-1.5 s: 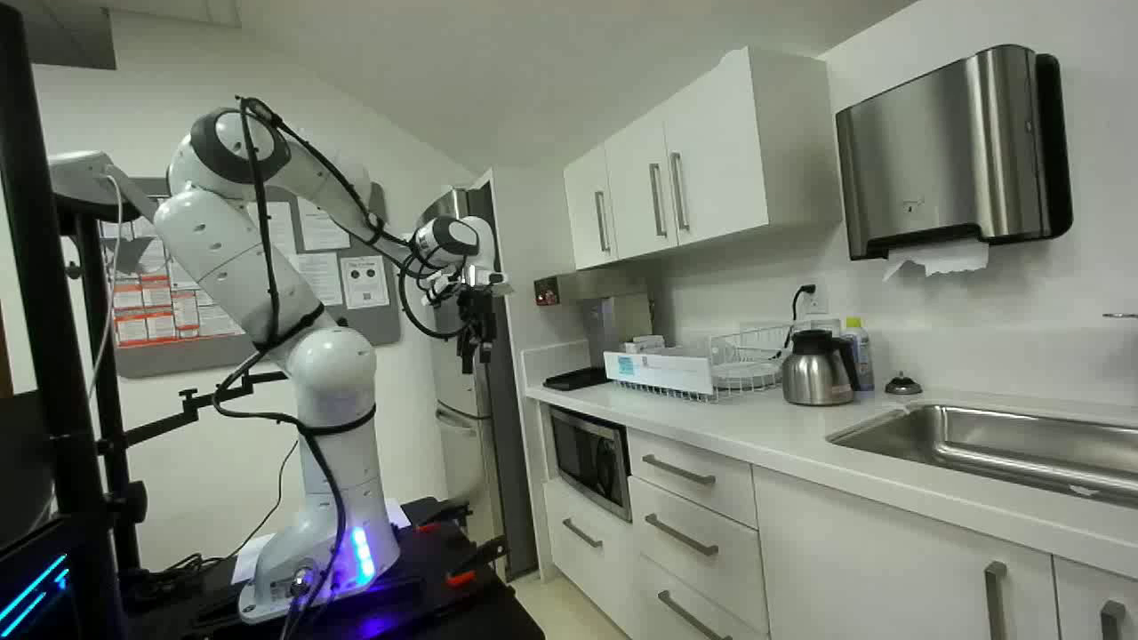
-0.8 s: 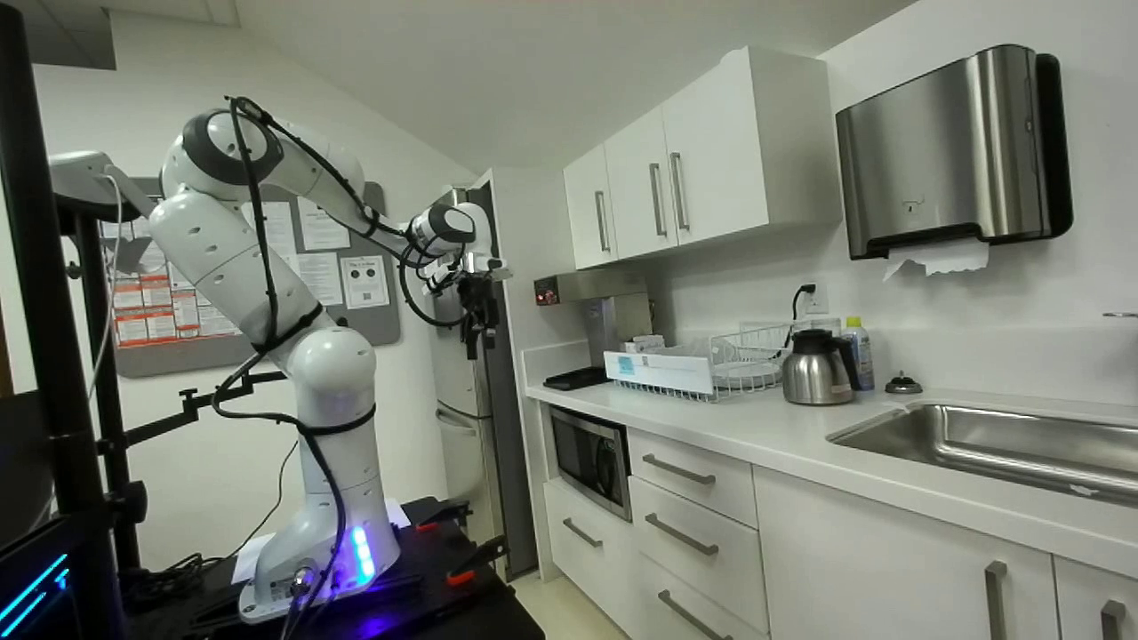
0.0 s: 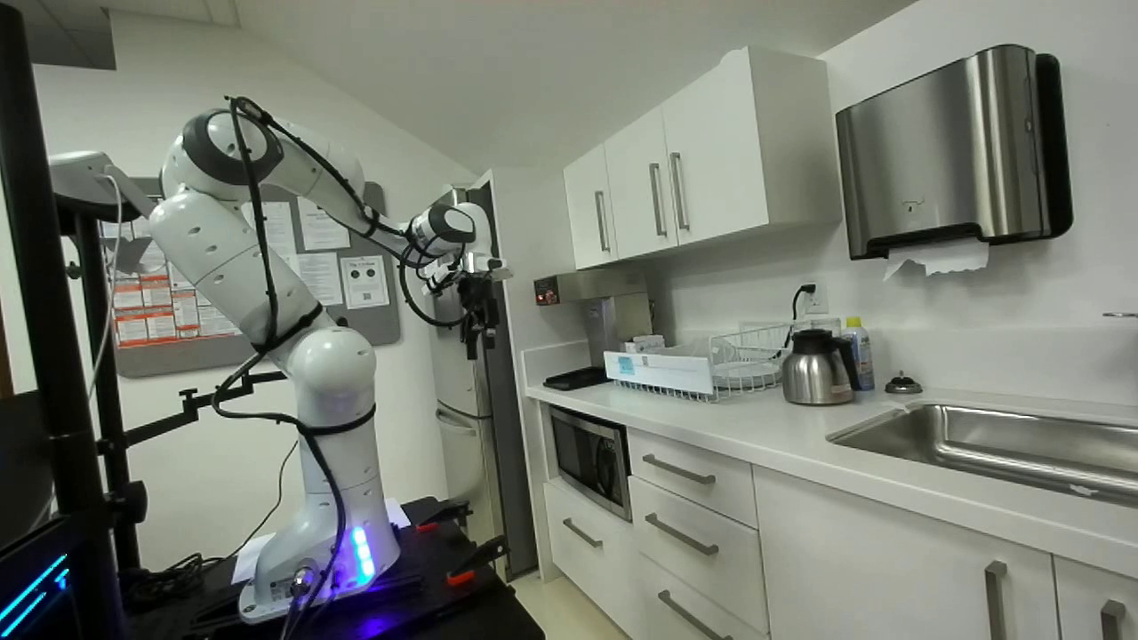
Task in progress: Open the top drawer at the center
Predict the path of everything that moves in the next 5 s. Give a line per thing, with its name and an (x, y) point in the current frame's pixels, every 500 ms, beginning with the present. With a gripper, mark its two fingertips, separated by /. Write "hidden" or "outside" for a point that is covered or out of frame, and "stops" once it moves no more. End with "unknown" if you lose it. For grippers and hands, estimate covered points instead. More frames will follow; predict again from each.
gripper: (491, 349)/(475, 359) (491, 349)/(475, 359) (491, 349)/(475, 359) (491, 355)/(474, 366) (525, 356)/(501, 378) (568, 339)/(541, 372) (583, 323)/(562, 356) (562, 313)/(546, 344) (558, 322)/(541, 352) (555, 341)/(542, 372) (559, 380)/(546, 412)

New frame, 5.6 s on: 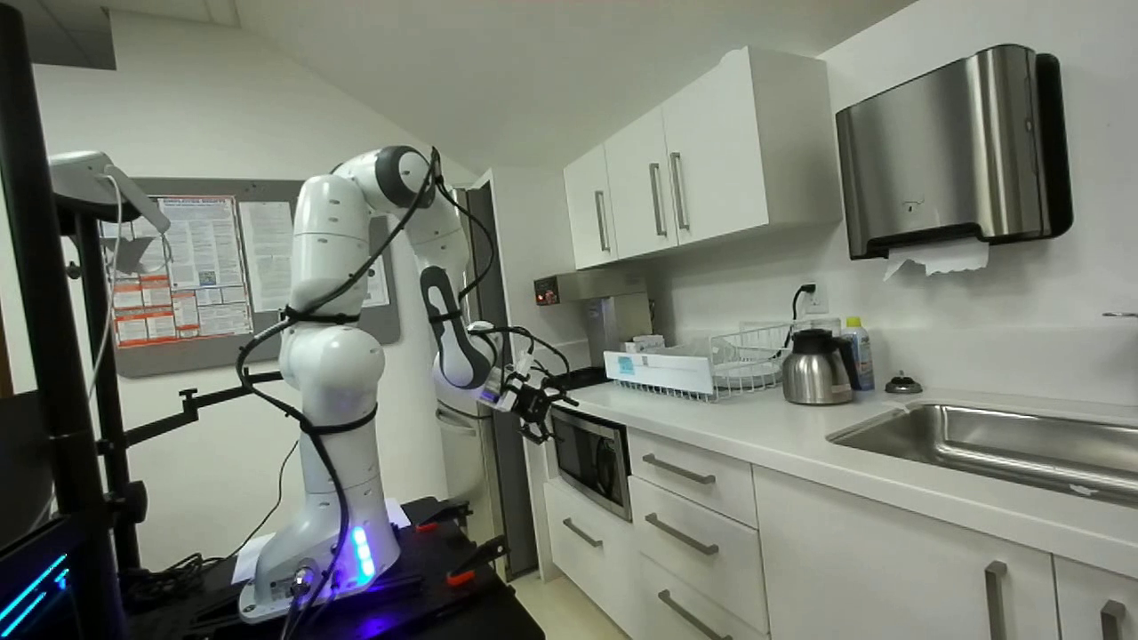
gripper: (576, 407)/(563, 440) (604, 416)/(594, 450) (620, 427)/(612, 460) (636, 439)/(630, 471) (649, 447)/(644, 479) (660, 450)/(655, 483) (669, 456)/(666, 478) (671, 463)/(669, 472) (670, 463)/(669, 472) (659, 465)/(657, 474) (630, 469)/(627, 477)

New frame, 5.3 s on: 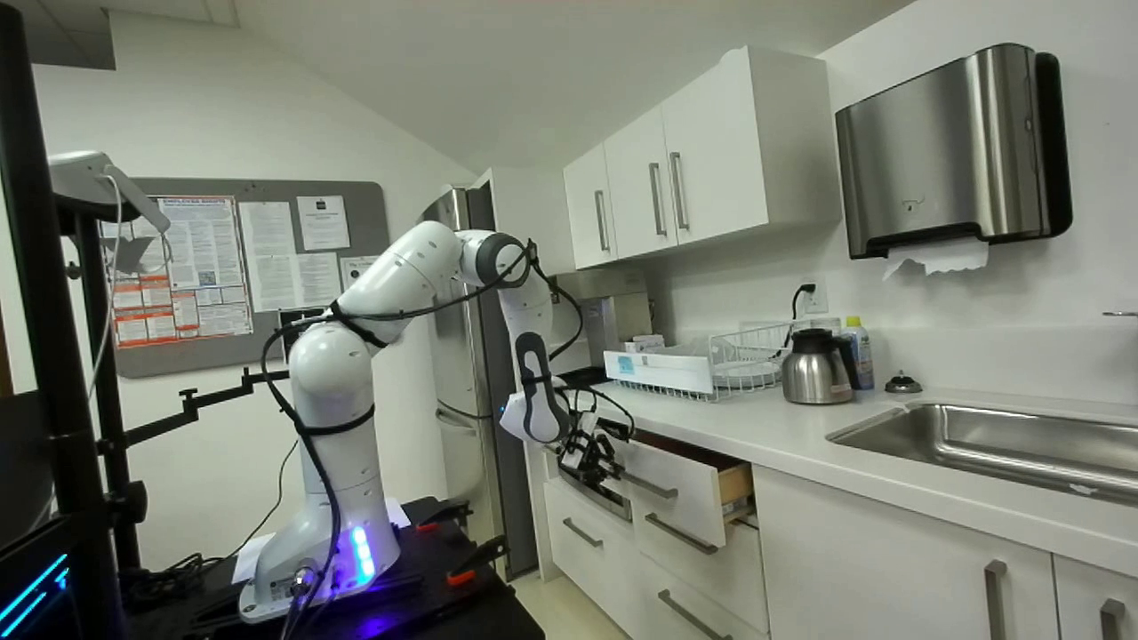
gripper: (622, 471)/(620, 479) (607, 476)/(603, 484) (579, 473)/(574, 480) (525, 447)/(519, 453) (519, 412)/(514, 417) (545, 354)/(541, 361) (571, 306)/(565, 313) (584, 271)/(573, 282) (584, 288)/(559, 310) (583, 305)/(562, 325) (580, 311)/(560, 330)

